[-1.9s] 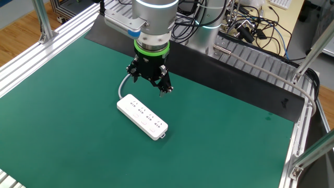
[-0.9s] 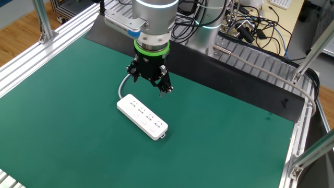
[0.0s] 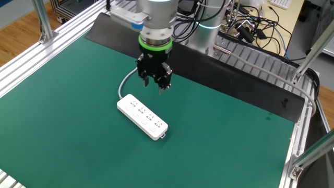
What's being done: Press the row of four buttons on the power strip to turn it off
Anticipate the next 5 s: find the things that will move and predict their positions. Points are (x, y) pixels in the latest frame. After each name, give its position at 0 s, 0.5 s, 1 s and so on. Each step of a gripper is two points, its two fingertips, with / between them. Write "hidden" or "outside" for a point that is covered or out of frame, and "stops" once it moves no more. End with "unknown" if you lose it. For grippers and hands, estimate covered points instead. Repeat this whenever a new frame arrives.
gripper: (160, 92)/(147, 86) (152, 91)/(149, 90) (140, 93)/(140, 93) (137, 95)/(129, 93) (138, 95)/(127, 92) (137, 96)/(127, 92) (134, 99)/(123, 96) (128, 98)/(118, 95) (128, 103)/(118, 100) (129, 107)/(114, 102) (128, 107)/(114, 101)

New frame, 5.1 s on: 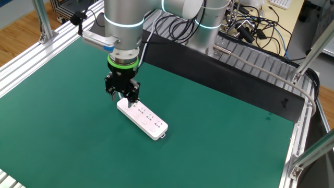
gripper: (128, 107)/(114, 101) (126, 109)/(117, 99) (127, 110)/(126, 99) (133, 113)/(136, 106) (130, 113)/(135, 106) (129, 113)/(135, 103) (130, 114)/(134, 104) (129, 115)/(134, 104) (129, 114)/(135, 104) (122, 115)/(127, 104) (121, 116)/(126, 105)

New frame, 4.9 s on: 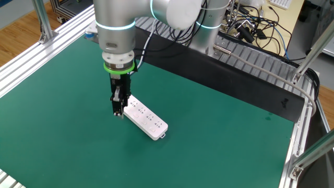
gripper: (120, 119)/(124, 107) (121, 116)/(126, 105) (122, 118)/(126, 107) (123, 118)/(127, 107) (123, 120)/(127, 109) (124, 120)/(128, 109) (124, 120)/(128, 110) (126, 122)/(130, 111) (126, 122)/(130, 111) stops

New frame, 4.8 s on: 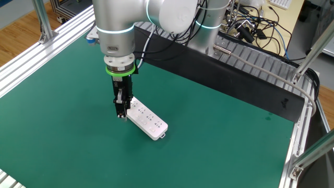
gripper: (123, 121)/(127, 110) (125, 122)/(128, 111) (128, 123)/(132, 112) (130, 125)/(134, 114) (132, 126)/(136, 115) (132, 127)/(136, 116) (132, 129)/(136, 118) (132, 129)/(136, 118) (136, 133)/(140, 121) stops

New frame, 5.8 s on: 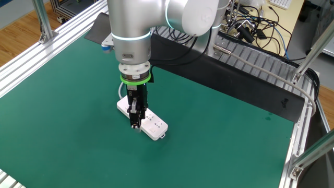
gripper: (137, 132)/(142, 121) (138, 132)/(142, 120) (139, 131)/(142, 120) (140, 132)/(140, 120) (143, 130)/(139, 118) (146, 126)/(139, 114) (150, 120)/(140, 109) (151, 118)/(138, 108) (147, 117)/(132, 109) (144, 116)/(128, 110) (143, 119)/(127, 113)

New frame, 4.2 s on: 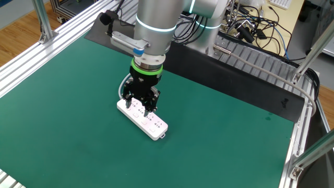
gripper: (145, 116)/(130, 109) (144, 117)/(128, 111) (140, 121)/(125, 115) (140, 117)/(129, 113) (140, 121)/(130, 116) (142, 122)/(132, 118) (143, 121)/(133, 116) (143, 122)/(134, 117) (144, 122)/(135, 117) (143, 121)/(134, 116) (141, 120)/(131, 116)

